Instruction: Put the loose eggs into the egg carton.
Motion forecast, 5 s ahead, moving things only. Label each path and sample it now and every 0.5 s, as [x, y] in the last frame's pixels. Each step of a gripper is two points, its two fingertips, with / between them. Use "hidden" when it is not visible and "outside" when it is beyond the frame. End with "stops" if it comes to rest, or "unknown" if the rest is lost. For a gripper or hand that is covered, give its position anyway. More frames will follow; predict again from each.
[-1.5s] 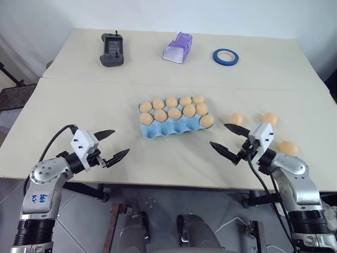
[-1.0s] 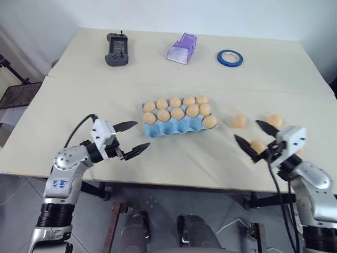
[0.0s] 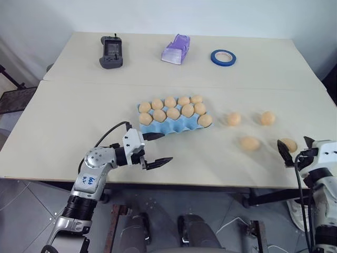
brown egg: [287, 145] [250, 135] [213, 126] [194, 119] [192, 121] [193, 122] [193, 122] [194, 121] [189, 121] stops
brown egg: [250, 144] hidden hidden hidden hidden [251, 144] [250, 144] [252, 143] [204, 122] [177, 123] [176, 124]
left gripper: [165, 135]/[173, 158] [148, 137]/[159, 158] [131, 139]/[145, 158] [123, 139]/[138, 156] [136, 138]/[149, 157] [155, 136]/[166, 158] [163, 135]/[172, 157] [157, 137]/[167, 158] [126, 139]/[141, 155] [121, 138]/[138, 154] [130, 135]/[146, 153]
right gripper: [304, 137]/[277, 140] [260, 128]/[240, 133] [216, 119]/[202, 126] [196, 110]/[183, 122] [223, 115]/[205, 129] [265, 133]/[243, 144] [270, 139]/[248, 150] [249, 135]/[237, 141] [199, 114]/[191, 124] [176, 109]/[165, 122] [210, 110]/[192, 124]

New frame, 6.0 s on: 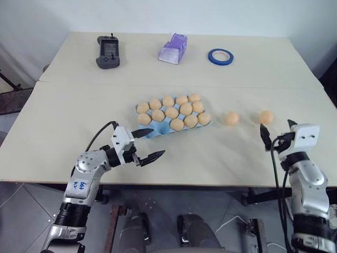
brown egg: [266, 117] [246, 111] [222, 104] [186, 103] [159, 119] [161, 127] [161, 127] [162, 127] [162, 127] [159, 127] hidden
brown egg: [232, 118] hidden hidden [230, 118] [231, 118] [231, 118] [231, 119] [232, 118] [230, 116] [202, 109] [153, 126]
left gripper: [154, 130]/[165, 150] [147, 134]/[160, 153] [135, 136]/[149, 154] [117, 140]/[134, 154] [112, 139]/[131, 154] [121, 135]/[139, 152] [148, 137]/[160, 158] [153, 135]/[164, 156] [143, 136]/[157, 155] [120, 135]/[138, 150] [105, 138]/[126, 151]
right gripper: [288, 120]/[261, 123] [263, 105]/[242, 110] [228, 96]/[213, 102] [184, 95]/[174, 103] [160, 109]/[148, 121] [185, 108]/[170, 124] [260, 126]/[237, 136] [257, 121]/[235, 128] [237, 110]/[219, 115] [205, 102]/[190, 110] [150, 117]/[141, 131]

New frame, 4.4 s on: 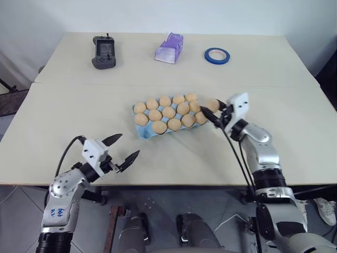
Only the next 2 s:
brown egg: [212, 106] [162, 123] [147, 129] [148, 131] [148, 132]
left gripper: [123, 134]/[140, 150] [108, 138]/[128, 150] [105, 138]/[125, 151] [111, 136]/[129, 151] [114, 132]/[132, 149]
right gripper: [216, 99]/[200, 106] [161, 114]/[150, 127] [160, 117]/[148, 136] [203, 127]/[189, 146] [230, 132]/[215, 150]

